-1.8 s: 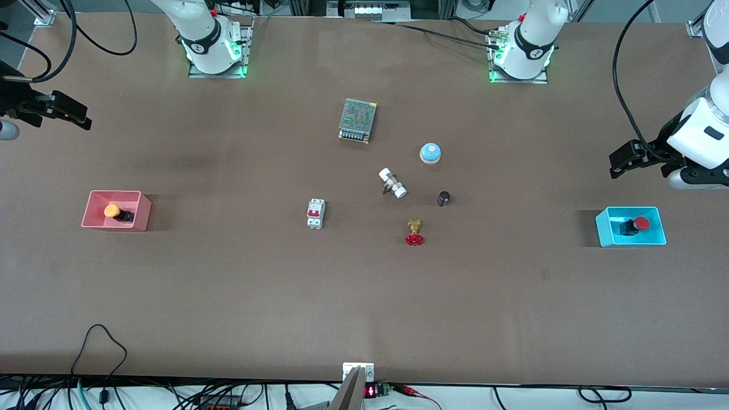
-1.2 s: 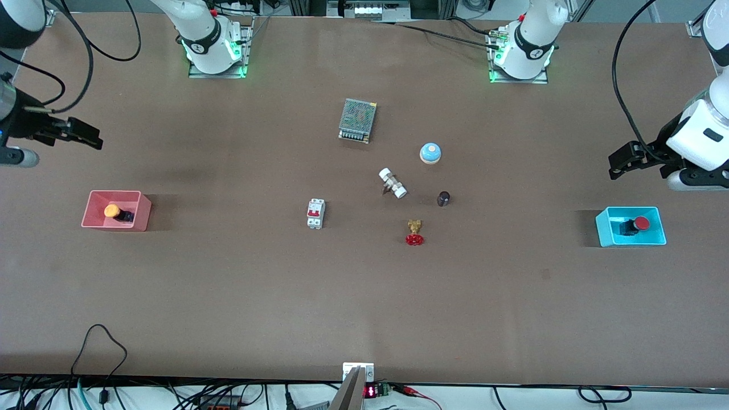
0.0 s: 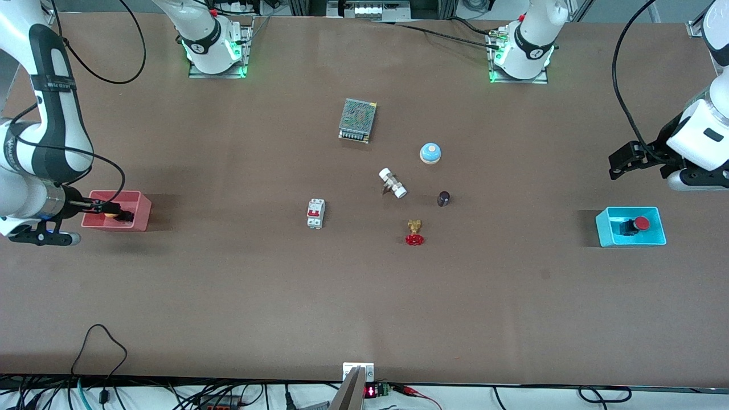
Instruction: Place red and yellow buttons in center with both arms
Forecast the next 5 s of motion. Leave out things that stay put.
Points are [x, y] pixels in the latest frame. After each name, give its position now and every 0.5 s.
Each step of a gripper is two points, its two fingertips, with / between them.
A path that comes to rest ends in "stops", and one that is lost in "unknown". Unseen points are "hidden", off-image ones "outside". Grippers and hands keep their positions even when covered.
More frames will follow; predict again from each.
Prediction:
yellow push button: [117, 213] [117, 213] [117, 213] [117, 213] [117, 213] [117, 213] [118, 213] [126, 211] [134, 210] [144, 209] [217, 212]
red push button: [636, 226] [636, 226] [636, 226] [636, 226] [636, 226] [636, 226] [636, 225] [644, 215] [651, 205] [655, 196] [569, 200]
robot's left gripper: [613, 175]/[660, 174] [614, 175]/[660, 173] [622, 175]/[664, 170] [639, 195]/[676, 196] [633, 212]/[667, 212] [629, 218]/[662, 218] [624, 221]/[651, 220] [628, 222]/[641, 222] [634, 222]/[647, 222] [650, 188]/[664, 188] [562, 195]/[575, 193]
robot's right gripper: [82, 207]/[117, 210] [86, 211]/[119, 213] [93, 212]/[124, 213] [98, 213]/[127, 214] [101, 213]/[128, 214] [106, 213]/[128, 214] [110, 213]/[126, 213] [112, 213]/[124, 213] [91, 202]/[105, 202] [133, 207]/[146, 206] [212, 212]/[225, 213]

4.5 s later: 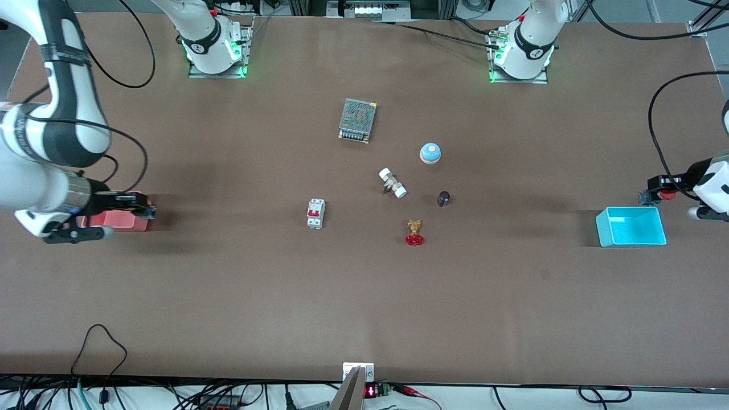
yellow push button: [141, 208] [214, 212] [244, 215] [252, 219] stops
red push button: [658, 196] [573, 199] [506, 203] hidden hidden hidden hidden hidden [483, 203] stops
robot's left gripper: [650, 189]/[664, 189] [566, 194]/[579, 193] [496, 198]/[508, 194] [477, 202]/[488, 199] [469, 203]/[491, 198] [476, 204]/[506, 196] [504, 199]/[542, 197] [535, 170]/[578, 175] [546, 165]/[590, 170] [579, 168]/[623, 175] [589, 155]/[636, 160]
robot's right gripper: [130, 207]/[143, 206] [210, 212]/[223, 212] [235, 215]/[247, 218] [244, 219]/[255, 222] [249, 219]/[260, 223] [246, 219]/[263, 224] [221, 221]/[252, 230] [147, 193]/[182, 205] [39, 173]/[83, 177] [32, 160]/[76, 162] [37, 148]/[80, 151]

